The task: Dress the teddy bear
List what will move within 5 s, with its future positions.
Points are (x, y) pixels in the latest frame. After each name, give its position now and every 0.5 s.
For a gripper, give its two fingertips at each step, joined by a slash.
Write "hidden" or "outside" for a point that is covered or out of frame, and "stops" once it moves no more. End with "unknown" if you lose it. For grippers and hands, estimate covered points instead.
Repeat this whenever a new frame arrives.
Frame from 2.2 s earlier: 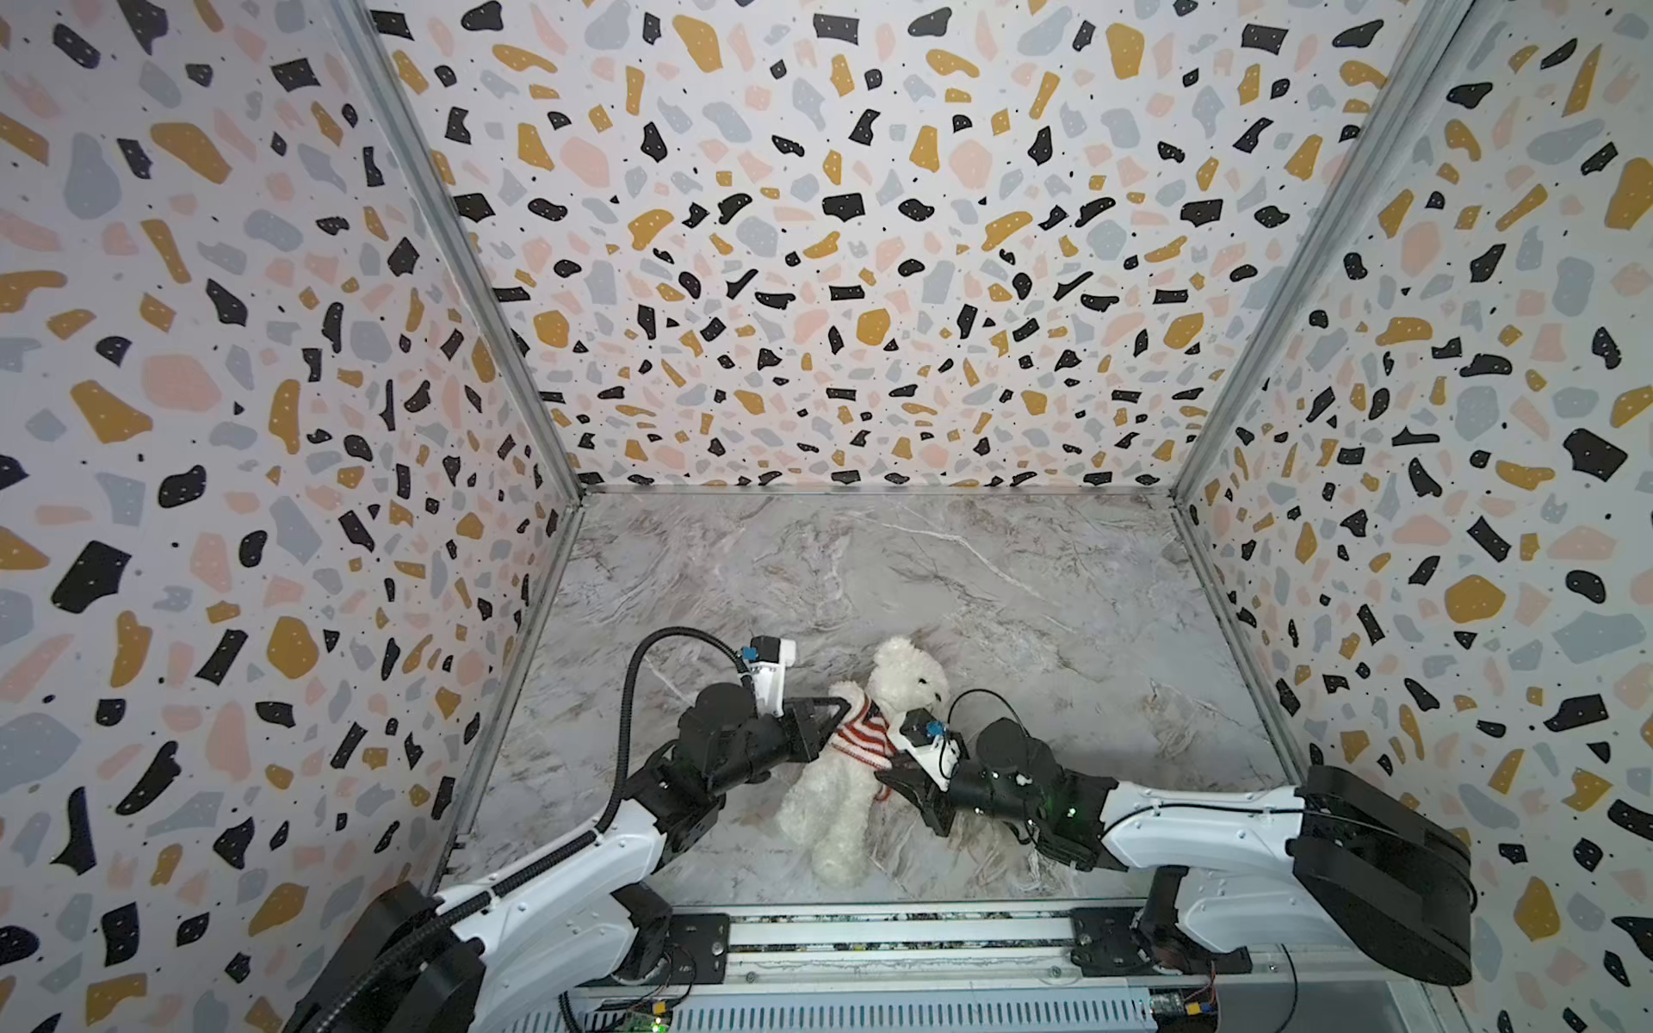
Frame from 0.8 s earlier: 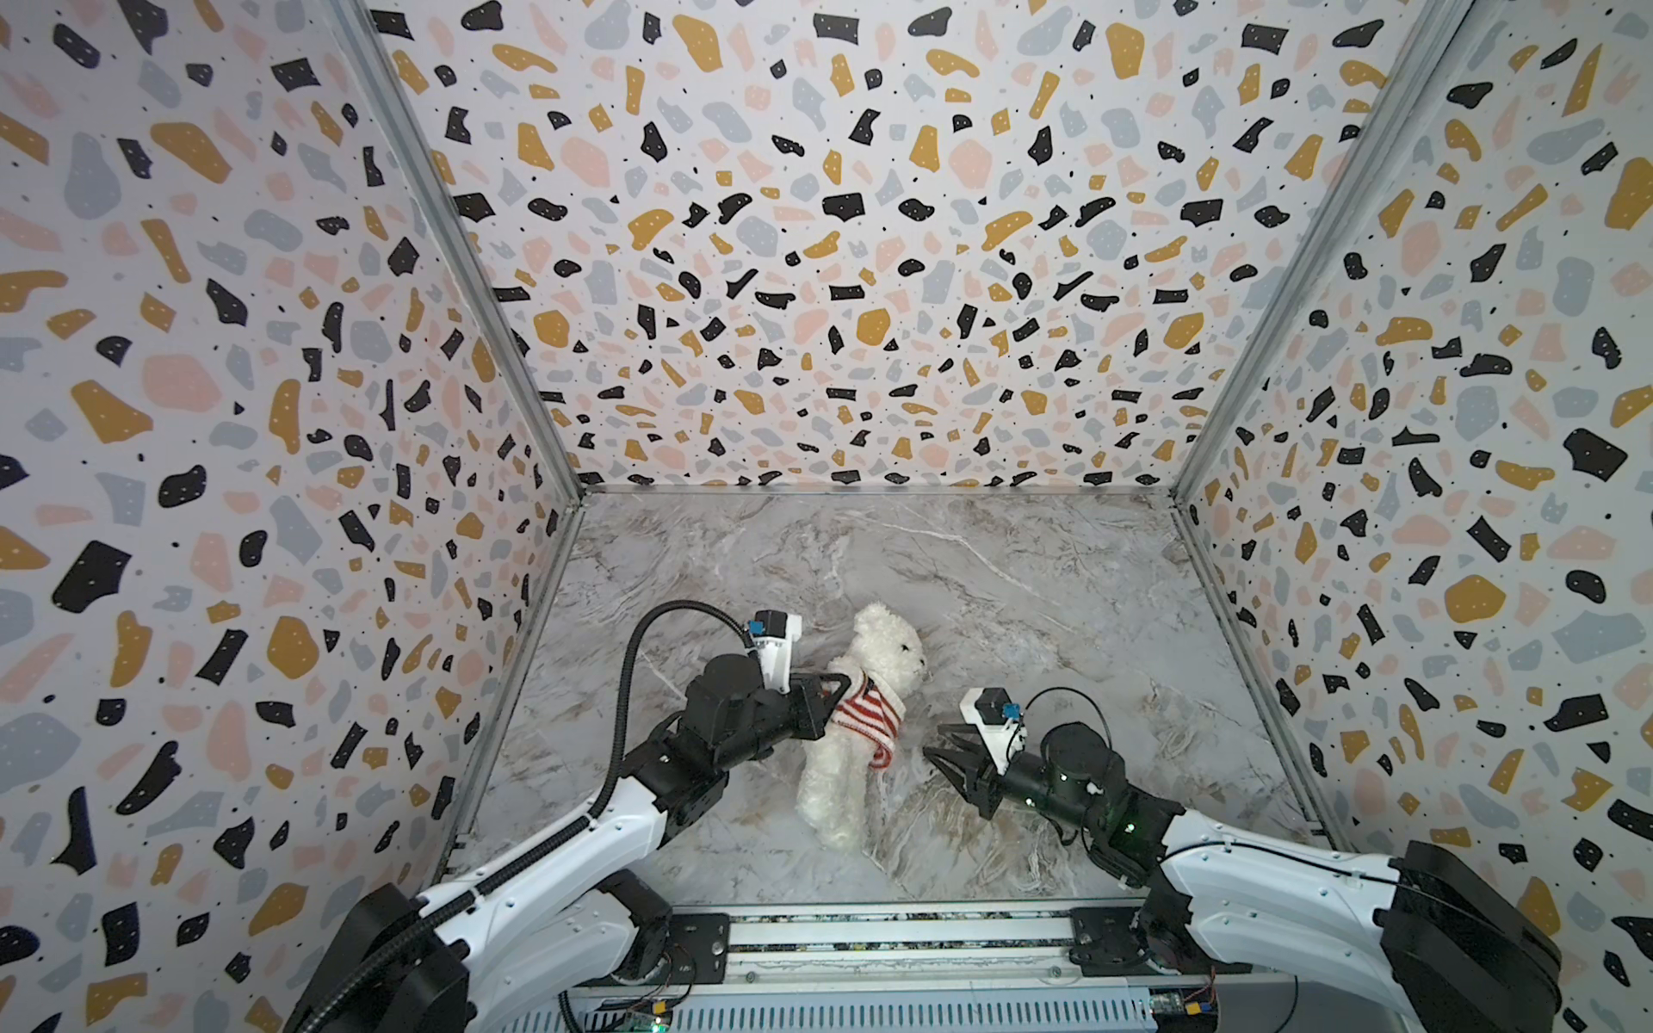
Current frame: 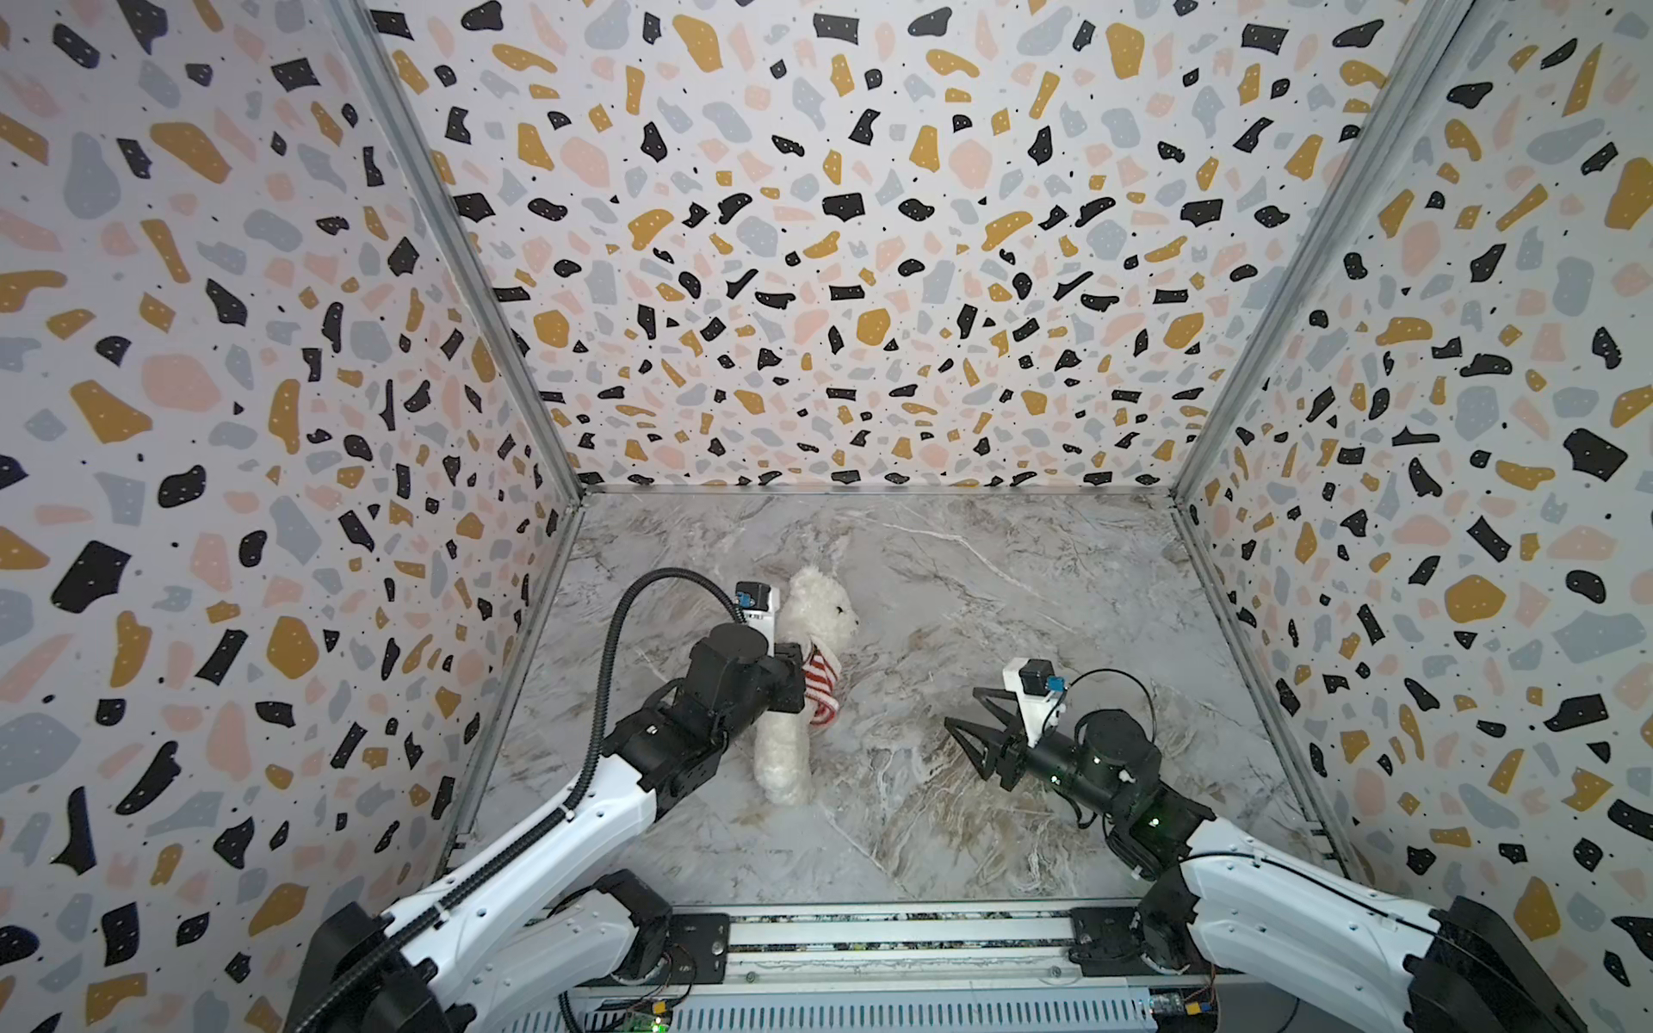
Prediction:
white teddy bear: (803, 684) (819, 693) (856, 714) (892, 740) (886, 741) (883, 740) (897, 737) (933, 739) (952, 746) (950, 745) (933, 732)
red and white striped shirt: (811, 687) (827, 696) (855, 706) (879, 713) (890, 721) (892, 723) (908, 727) (948, 739) (963, 746) (961, 745) (936, 732)
robot's left gripper: (794, 648)/(796, 648) (822, 652)/(823, 652) (885, 684)/(887, 685) (937, 751)/(943, 754) (932, 751)/(960, 768) (848, 705)/(879, 710) (858, 730)/(883, 735) (918, 737)/(939, 751) (927, 741)/(945, 757) (922, 736)/(939, 750) (894, 710)/(914, 725)
robot's right gripper: (948, 719)/(974, 694) (962, 718)/(988, 696) (988, 705)/(1016, 688) (1004, 703)/(1033, 691) (997, 692)/(1028, 680) (995, 695)/(1026, 680) (996, 697)/(1027, 681) (998, 687)/(1034, 671) (981, 672)/(1022, 656) (995, 680)/(1014, 673) (991, 700)/(1007, 695)

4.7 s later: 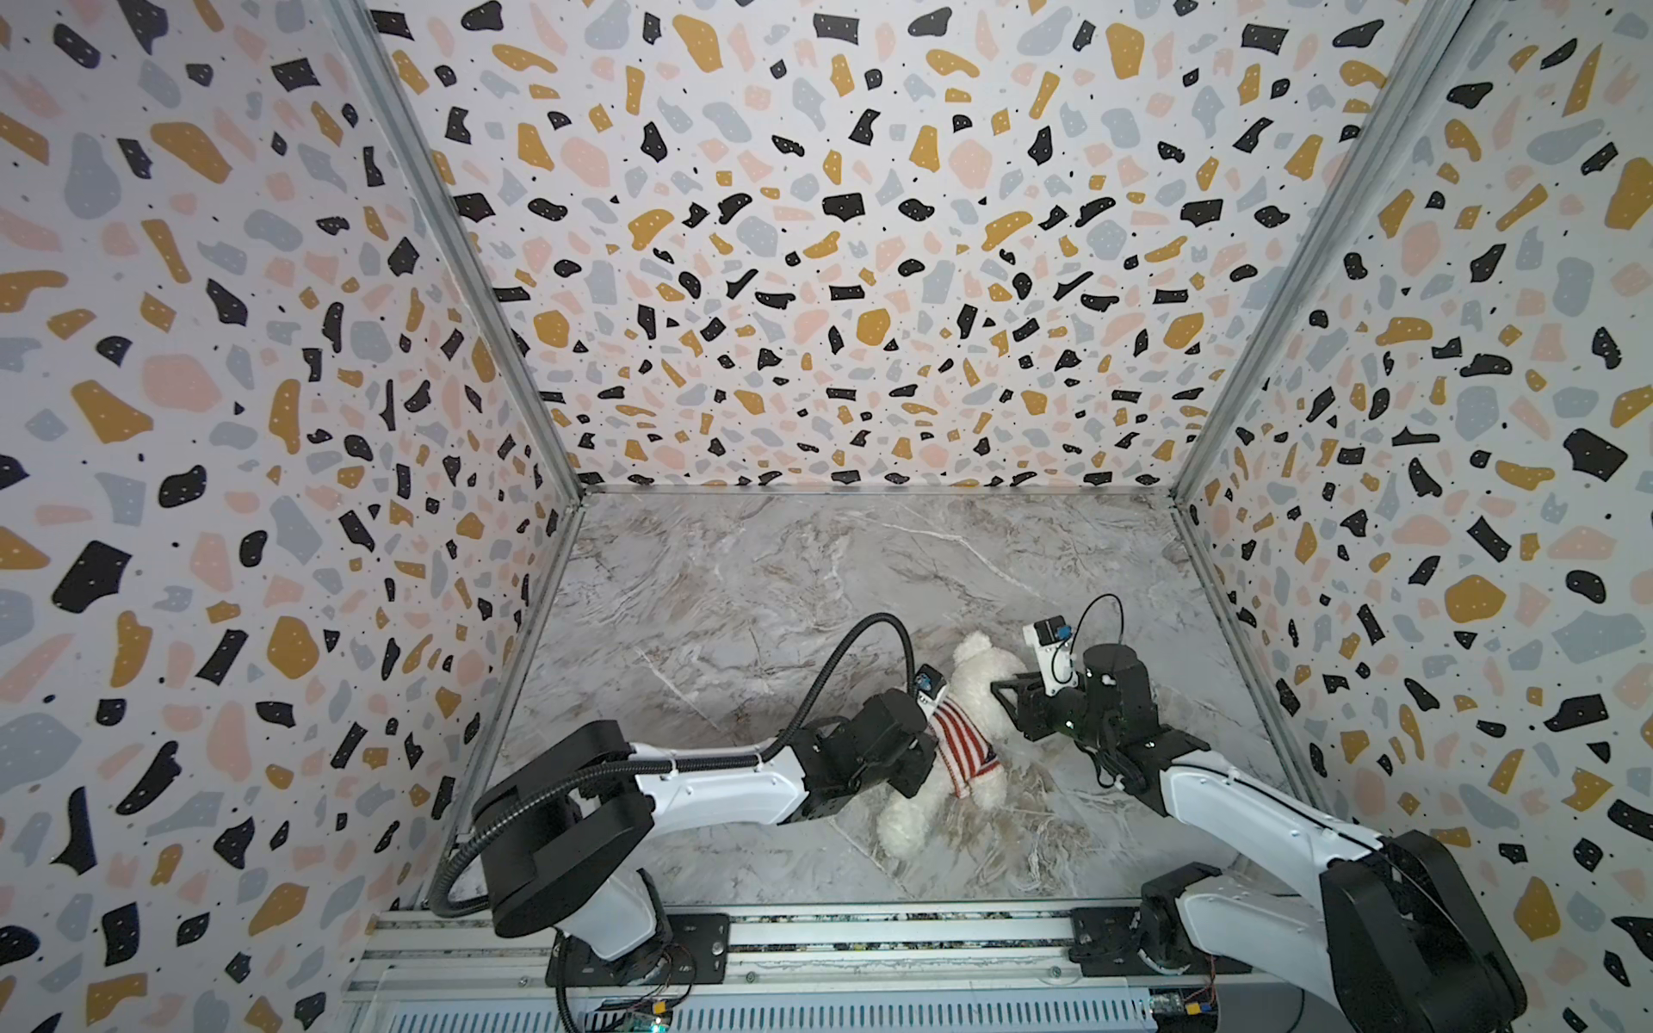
white teddy bear: (948, 744) (926, 727) (905, 726) (904, 723) (907, 727) (909, 731) (910, 728) (914, 718) (918, 708) stops
red and white striped shirt: (958, 744) (924, 727) (900, 726) (896, 723) (899, 732) (901, 736) (900, 735) (904, 723) (908, 711) stops
robot's left gripper: (915, 728)/(933, 742) (886, 700)/(908, 716) (872, 696)/(894, 707) (883, 703)/(895, 707) (887, 731)/(895, 734) (890, 735)/(899, 739) (879, 724)/(895, 728) (885, 706)/(896, 707) (891, 700)/(891, 700) (863, 695)/(863, 695) (863, 707)/(874, 709)
robot's right gripper: (994, 684)/(1012, 679) (984, 707)/(1000, 703) (978, 714)/(1016, 705) (970, 711)/(1011, 700) (962, 709)/(1004, 698) (974, 717)/(984, 714) (974, 716)/(977, 713) (983, 705)/(986, 702) (987, 703)/(990, 700) stops

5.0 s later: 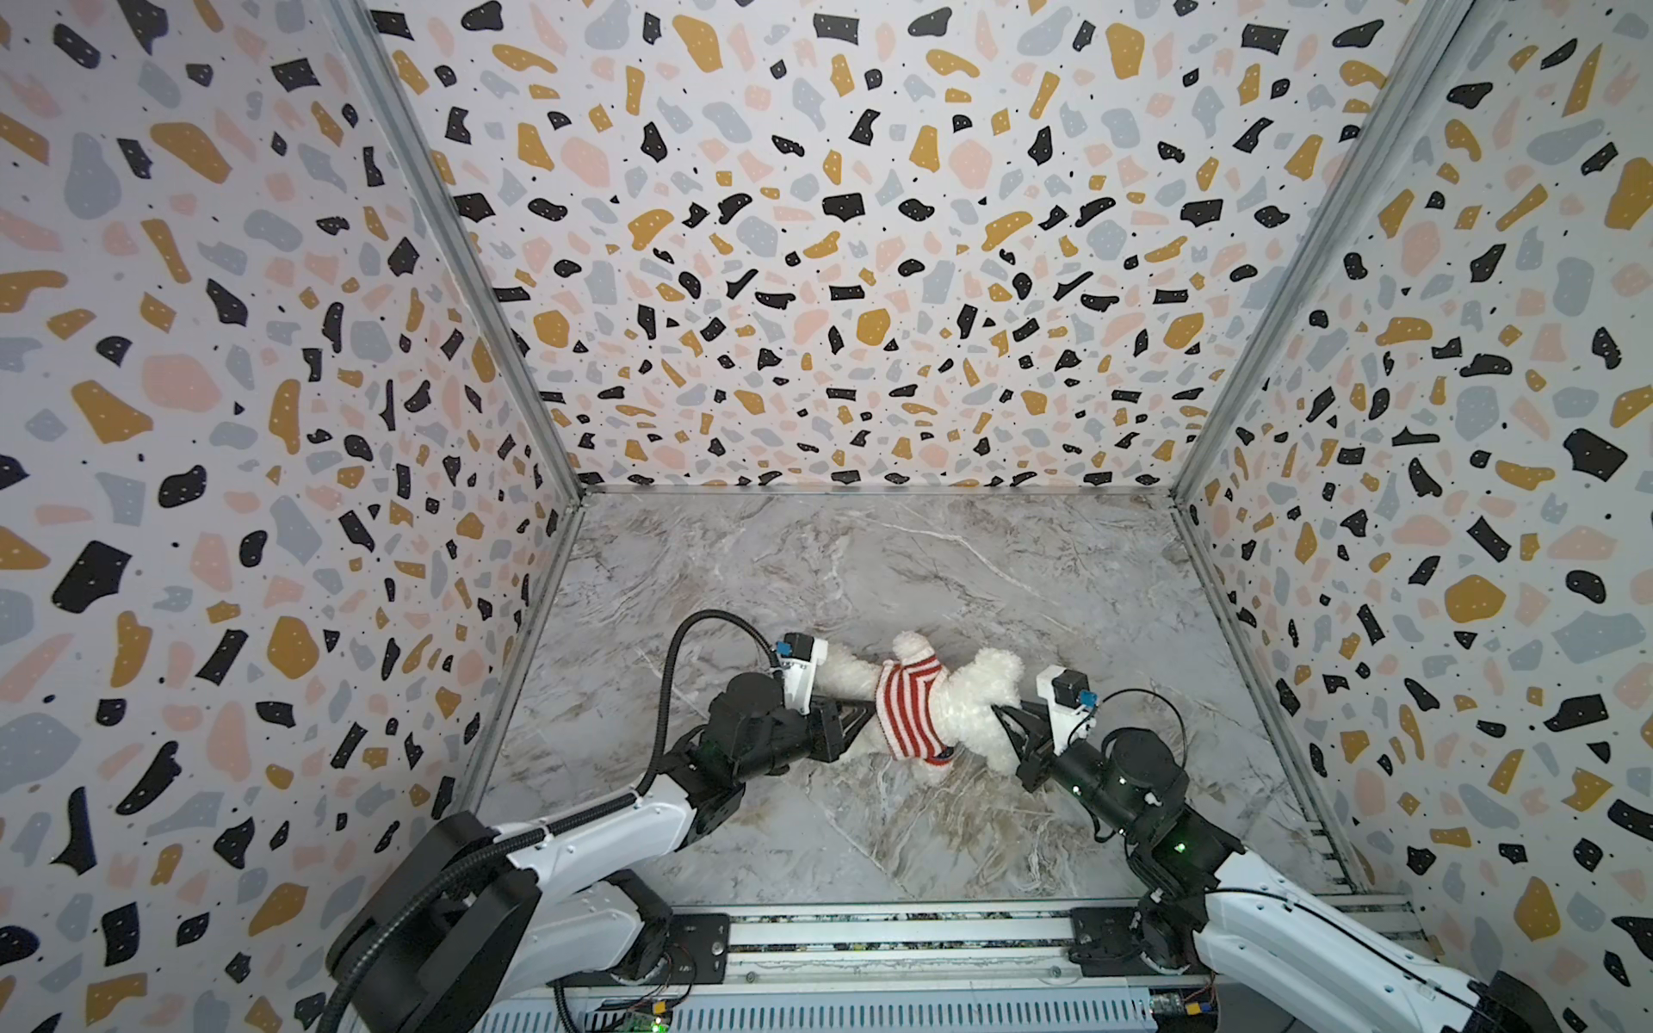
robot's left gripper: (863, 707)/(874, 709) (888, 747)/(900, 752) (896, 742)/(905, 746) (898, 742)/(900, 742) (870, 725)/(870, 726) (855, 708)/(855, 708) (874, 735)/(881, 737) (857, 723)/(876, 732) (854, 697)/(869, 703) (863, 698)/(864, 698) (831, 687)/(831, 687)

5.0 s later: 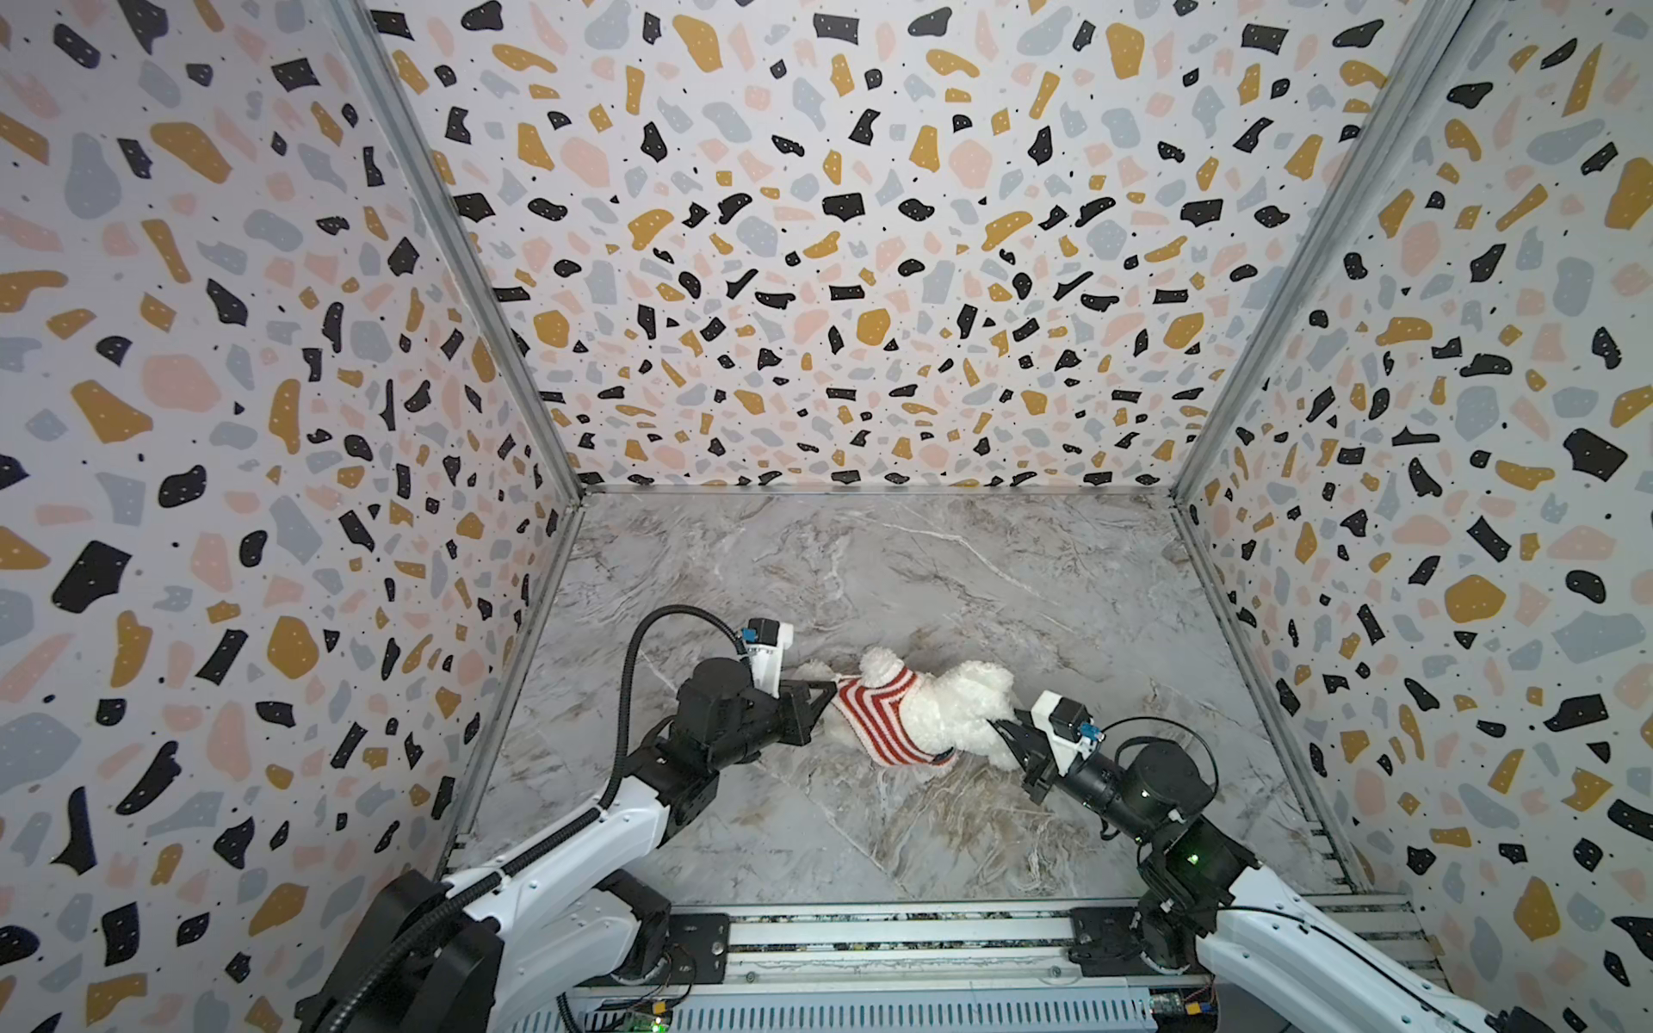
white teddy bear: (912, 715) (917, 702) (933, 679) (937, 679) (938, 679) (939, 677) (943, 669) (948, 666) stops
red and white striped shirt: (883, 721) (903, 706) (917, 682) (921, 680) (922, 679) (922, 677) (915, 669) (922, 669) (925, 671) (929, 657) (937, 661)
robot's left gripper: (831, 687)/(831, 687) (828, 682)/(848, 686) (874, 724)/(889, 730) (886, 717)/(898, 721) (892, 715)/(899, 717) (896, 713)/(896, 713) (867, 693)/(867, 693) (876, 691)/(876, 691) (879, 695)/(883, 697) (882, 719)/(917, 745) (923, 723)/(956, 748)
robot's right gripper: (991, 712)/(994, 707) (999, 691)/(1003, 688) (1004, 676)/(1008, 674) (1008, 676)/(1012, 674) (1008, 675)/(1012, 674) (1011, 674)/(1015, 672) (1013, 676)/(1016, 674) (1019, 674)/(1023, 673) (1017, 674)/(1021, 672) (1020, 653)/(1024, 651) (1021, 660)/(1025, 660)

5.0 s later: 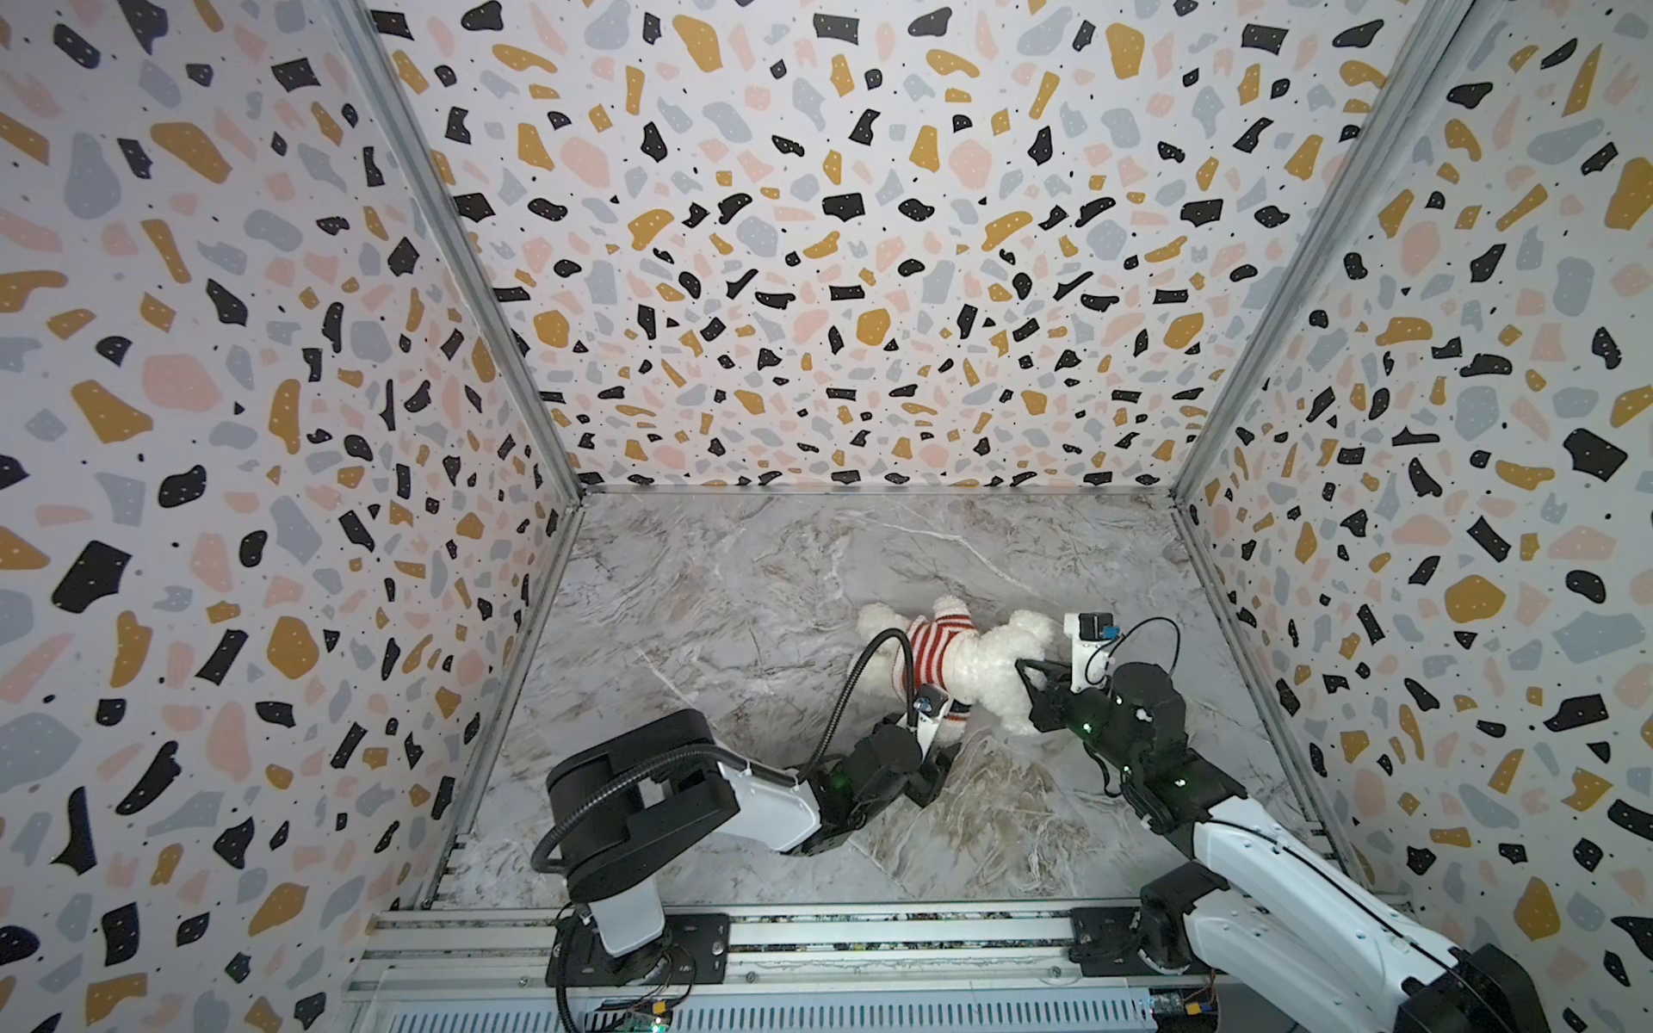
white teddy bear: (958, 664) (956, 664) (956, 664) (958, 671) (945, 703) (935, 724) (896, 713) (860, 684) stops
red and white striped shirt: (938, 661) (938, 659) (940, 659) (940, 666) (931, 703) (926, 726) (901, 721) (876, 679) stops
robot's left gripper: (925, 722)/(957, 747) (939, 722)/(959, 736) (952, 728)/(955, 729) (958, 729)/(960, 731) (951, 720)/(953, 721) (937, 727)/(938, 729) (912, 709)/(913, 710) (848, 655)/(872, 659) (828, 631)/(869, 642) (830, 661)/(854, 668) (832, 688)/(852, 696)
robot's right gripper: (1021, 661)/(1025, 660) (1025, 661)/(1029, 660) (1027, 660)/(1031, 660) (1019, 653)/(1056, 651) (1022, 661)/(1067, 643) (1006, 697)/(1044, 657) (1006, 684)/(1045, 656) (1005, 683)/(1043, 658) (998, 686)/(1035, 663) (997, 683)/(1034, 660) (974, 682)/(1012, 663)

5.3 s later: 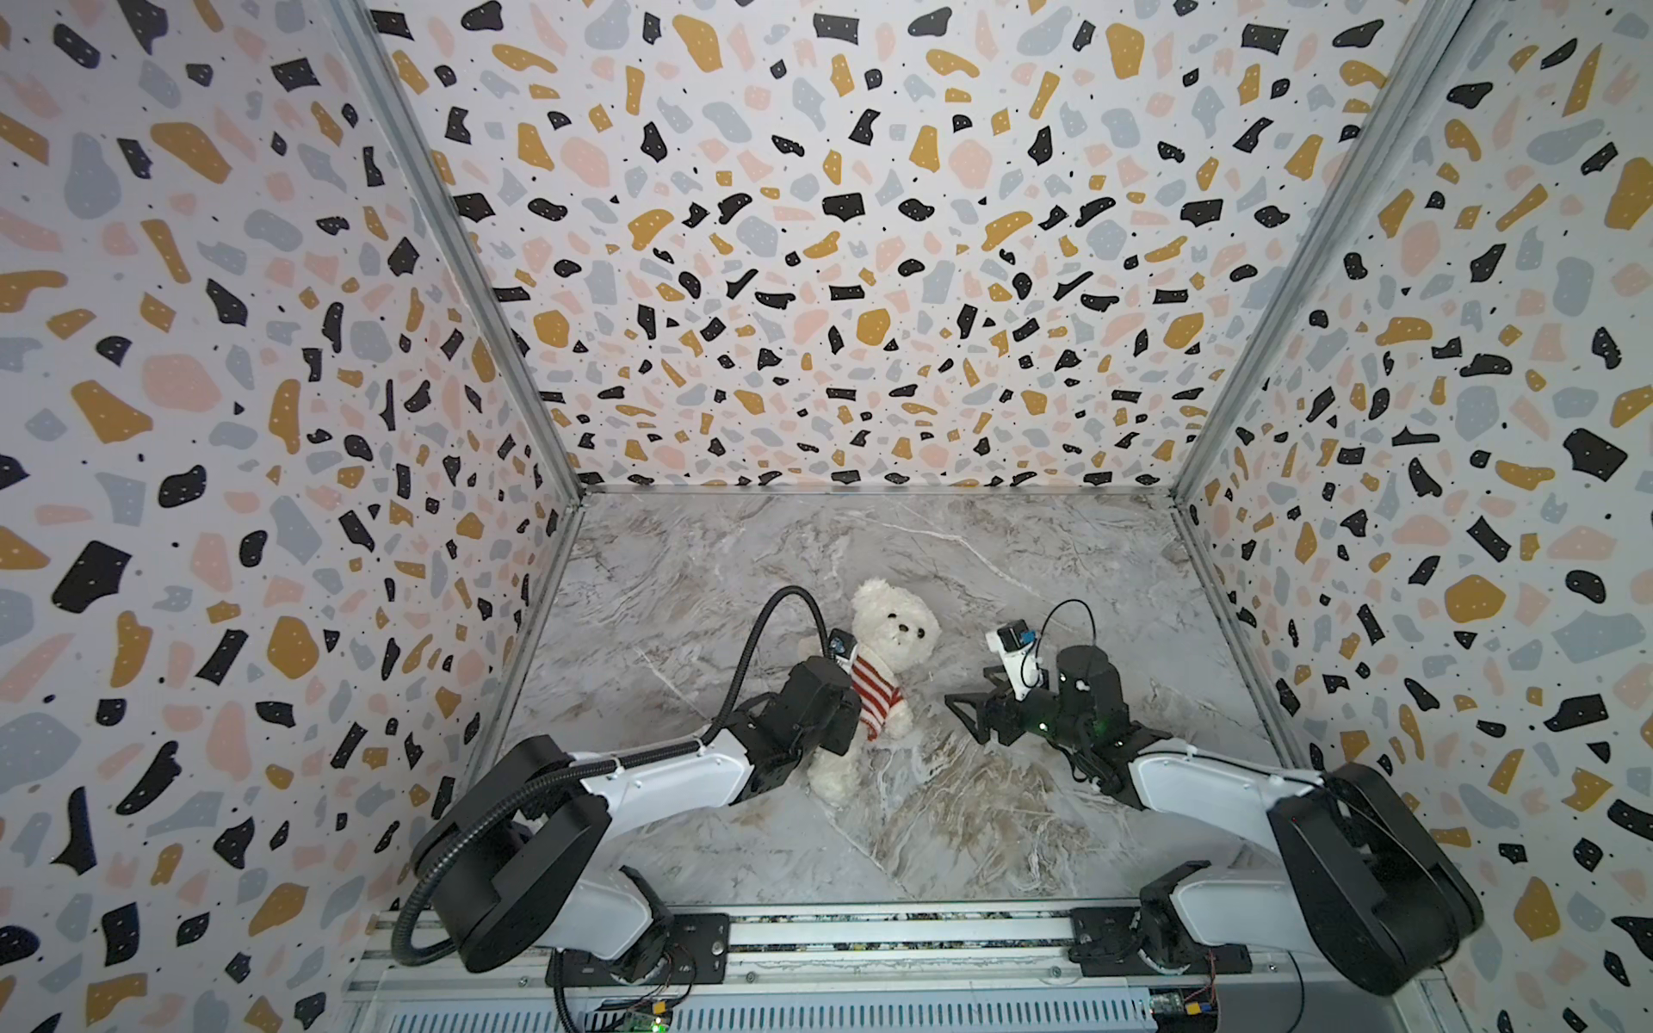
white teddy bear: (863, 684) (862, 684) (860, 686) (867, 696) (902, 701) (944, 691) (952, 690) (957, 688) stops
red and white striped shirt: (868, 692) (868, 692) (868, 692) (873, 697) (902, 702) (938, 696) stops
robot's left gripper: (832, 695)/(853, 704) (832, 695)/(852, 704) (832, 695)/(853, 704) (834, 696)/(855, 705) (848, 695)/(888, 712) (889, 693)/(911, 697) (907, 687)/(921, 686) (918, 684)/(919, 684) (883, 686)/(883, 686) (893, 687)/(907, 687) (915, 726)/(938, 736)
robot's right gripper: (951, 694)/(987, 671) (917, 656)/(947, 627) (887, 635)/(911, 612) (897, 629)/(899, 628) (961, 660)/(963, 659) (1000, 663)/(1002, 662) (1007, 668)/(1009, 667) stops

